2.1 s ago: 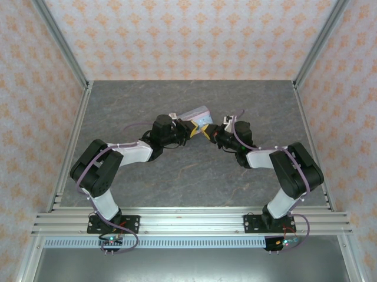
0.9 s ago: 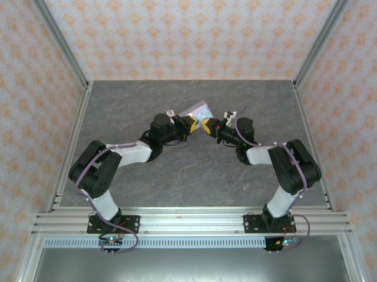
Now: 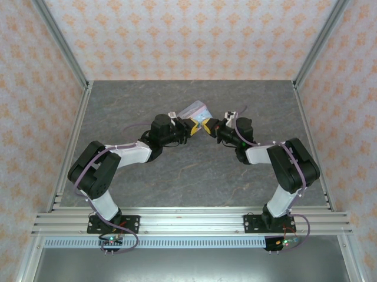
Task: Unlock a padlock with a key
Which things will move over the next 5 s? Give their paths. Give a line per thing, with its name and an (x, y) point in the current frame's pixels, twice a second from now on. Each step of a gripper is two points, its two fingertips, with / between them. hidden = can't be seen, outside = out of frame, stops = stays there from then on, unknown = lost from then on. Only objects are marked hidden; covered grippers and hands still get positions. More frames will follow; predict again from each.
blue and pink cartoon tin box: (195, 117) (197, 119) (198, 122) (199, 127) (199, 131) stops
small blue padlock: (199, 125) (199, 125) (200, 129) (201, 135) (201, 140) (199, 145) stops
small metal key: (201, 124) (201, 125) (202, 130) (204, 137) (203, 144) (202, 149) stops
robot's left gripper: (200, 126)/(201, 126) (199, 126)/(199, 125) (201, 127)/(201, 126) (203, 136)/(204, 135) (201, 148)/(202, 148) (201, 150)/(201, 149) (204, 148)/(204, 148) stops
robot's right gripper: (201, 125)/(201, 125) (199, 124)/(199, 124) (199, 126)/(199, 126) (197, 127)/(201, 136) (204, 139)/(214, 146) (204, 153)/(214, 150) (205, 158)/(214, 153) (203, 160)/(211, 154) (201, 154)/(207, 151) (203, 152)/(203, 152) (205, 150)/(213, 146)

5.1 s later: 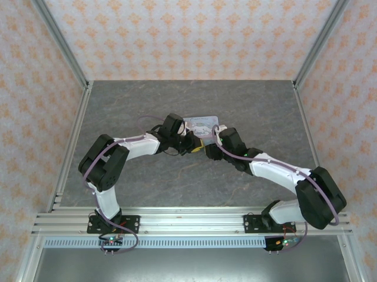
blue and pink cartoon tin box: (201, 132) (201, 132) (200, 132) (200, 132) (200, 135) (198, 135) (196, 133) (194, 130) stops
small blue padlock: (201, 145) (201, 145) (201, 145) (200, 145) (198, 150) (197, 152) (198, 151) (198, 150) stops
small metal key: (204, 149) (203, 150) (203, 149) (202, 150) (200, 155) (199, 157) (200, 156) (199, 155) (198, 154) stops
robot's left gripper: (204, 148)/(205, 148) (204, 148)/(204, 148) (203, 148)/(204, 147) (203, 149)/(204, 148) (199, 154)/(200, 154) (196, 157)/(202, 155) (189, 156)/(201, 152) (177, 148)/(194, 142) (171, 137)/(188, 130) stops
robot's right gripper: (205, 150)/(213, 146) (201, 155)/(207, 151) (201, 153)/(203, 151) (201, 152)/(207, 149) (203, 152)/(210, 151) (201, 153)/(207, 155) (197, 150)/(204, 152) (196, 140)/(203, 141) (197, 149)/(203, 148) (194, 151)/(199, 151) (194, 151)/(196, 150)

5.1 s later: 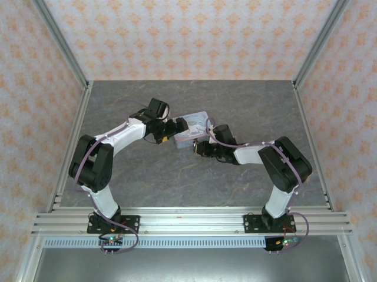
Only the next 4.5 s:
small blue padlock: (196, 147) (199, 149) (200, 149) (201, 146) (203, 141) (218, 148) (228, 156) stops
small metal key: (196, 153) (199, 156) (200, 156) (199, 153) (200, 147) (215, 152) (222, 159) stops
robot's left gripper: (172, 138)/(188, 130) (168, 134)/(186, 130) (169, 138)/(189, 138) (170, 137)/(189, 137) (170, 137)/(189, 137) (169, 137)/(189, 137) (163, 133)/(184, 132) (130, 121)/(153, 118) (99, 128)/(121, 124) (106, 135)/(126, 131)
robot's right gripper: (194, 151)/(196, 150) (198, 152)/(198, 152) (199, 152)/(199, 152) (200, 148)/(200, 148) (203, 142)/(203, 142) (216, 150)/(216, 150) (225, 152)/(231, 157) (231, 130)/(245, 140) (249, 118)/(270, 123) (254, 133)/(275, 135)

